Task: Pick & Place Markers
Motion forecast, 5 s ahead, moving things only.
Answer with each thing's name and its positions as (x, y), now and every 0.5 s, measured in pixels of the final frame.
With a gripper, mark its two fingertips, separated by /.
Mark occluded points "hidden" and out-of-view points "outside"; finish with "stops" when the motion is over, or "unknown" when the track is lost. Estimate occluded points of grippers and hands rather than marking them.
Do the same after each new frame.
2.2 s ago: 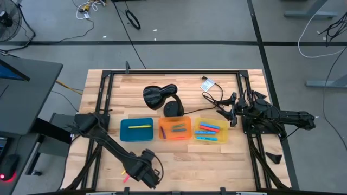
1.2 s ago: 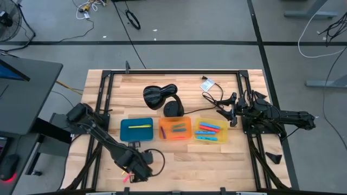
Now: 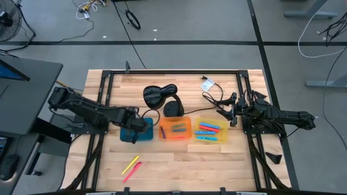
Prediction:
robot's left gripper: (135, 125)/(135, 126) (136, 124)/(135, 127) (136, 122)/(135, 128) (135, 125)/(134, 131) (132, 130)/(131, 136) (127, 135)/(129, 141) (124, 139)/(127, 144) (123, 153)/(126, 158) (124, 164)/(128, 168) (125, 166)/(128, 169) (125, 166)/(128, 169)

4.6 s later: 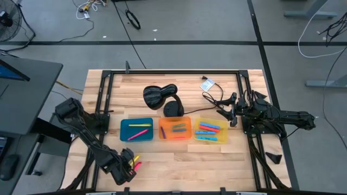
yellow marker: (130, 165) (130, 165) (130, 165) (129, 162) (129, 156) (132, 144) (135, 132) (137, 129) (138, 130) (137, 132) (137, 134)
robot's left gripper: (125, 167)/(128, 170) (125, 166)/(128, 169) (126, 166)/(129, 168) (127, 166)/(127, 167) (124, 162)/(125, 162) (124, 149)/(124, 150) (130, 132)/(130, 133) (131, 128)/(131, 129) (133, 129)/(133, 130) (133, 132)/(133, 133) (132, 133)/(132, 135)

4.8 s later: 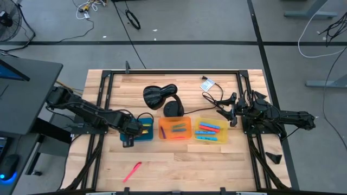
robot's left gripper: (132, 133)/(132, 134) (132, 132)/(132, 135) (132, 130)/(132, 136) (130, 129)/(131, 135) (126, 132)/(130, 137) (124, 146)/(129, 150) (132, 162)/(138, 165) (132, 166)/(138, 170) (129, 170)/(135, 174) stops

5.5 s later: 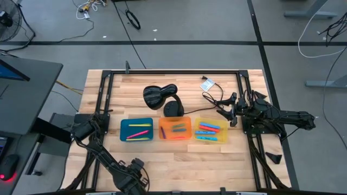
robot's left gripper: (132, 173)/(135, 175) (134, 176)/(135, 176) (130, 164)/(130, 165) (132, 157)/(133, 158) (135, 152)/(135, 153) (137, 139)/(137, 140) (135, 130)/(135, 131) (136, 124)/(136, 125) (137, 124)/(137, 126) (140, 120)/(140, 128) (145, 120)/(144, 130)

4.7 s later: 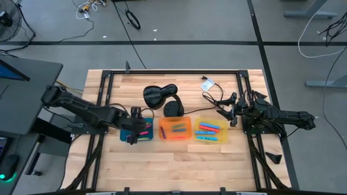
robot's left gripper: (144, 121)/(143, 130) (145, 119)/(144, 129) (139, 115)/(138, 125) (134, 108)/(134, 119) (132, 106)/(132, 116) (133, 105)/(134, 115) (127, 95)/(132, 103) stops

